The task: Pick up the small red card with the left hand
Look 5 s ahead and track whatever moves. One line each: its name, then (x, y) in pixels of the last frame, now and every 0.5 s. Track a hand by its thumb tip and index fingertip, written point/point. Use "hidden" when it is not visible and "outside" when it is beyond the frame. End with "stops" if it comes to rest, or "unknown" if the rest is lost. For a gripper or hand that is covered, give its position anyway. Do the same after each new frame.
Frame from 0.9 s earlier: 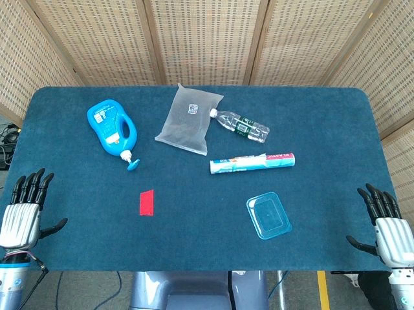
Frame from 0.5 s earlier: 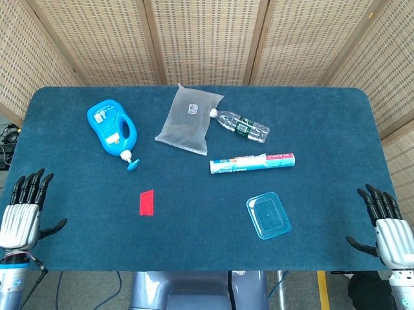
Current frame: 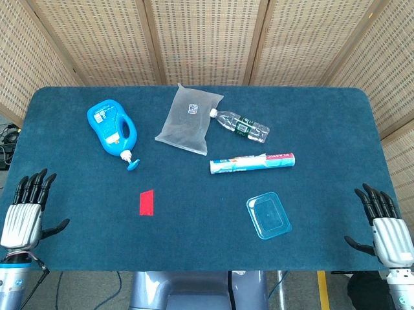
left hand: (69, 220)/(56, 174) (81, 224)/(72, 178) (116, 220)/(121, 182) (135, 219)/(144, 183) (141, 217)/(151, 183) (144, 216)/(155, 183) (147, 214)/(157, 183) (142, 211)/(153, 179) (140, 212)/(147, 191) (140, 214)/(147, 196) (143, 216)/(149, 197)
right hand: (345, 237)/(355, 189) (344, 237)/(354, 190) (346, 238)/(358, 189) (349, 237)/(362, 188) stops

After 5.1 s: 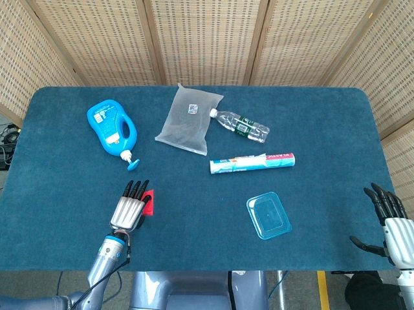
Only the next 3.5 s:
small red card: (147, 203) (147, 203) (148, 201) (148, 201) (148, 197) (148, 188) (149, 180) (144, 196)
left hand: (144, 216)/(150, 198) (146, 214)/(150, 196) (145, 212)/(148, 202) (144, 211)/(146, 203) (143, 201)/(145, 195) (142, 187)/(143, 183) (141, 182)/(140, 178) (131, 200)/(131, 196)

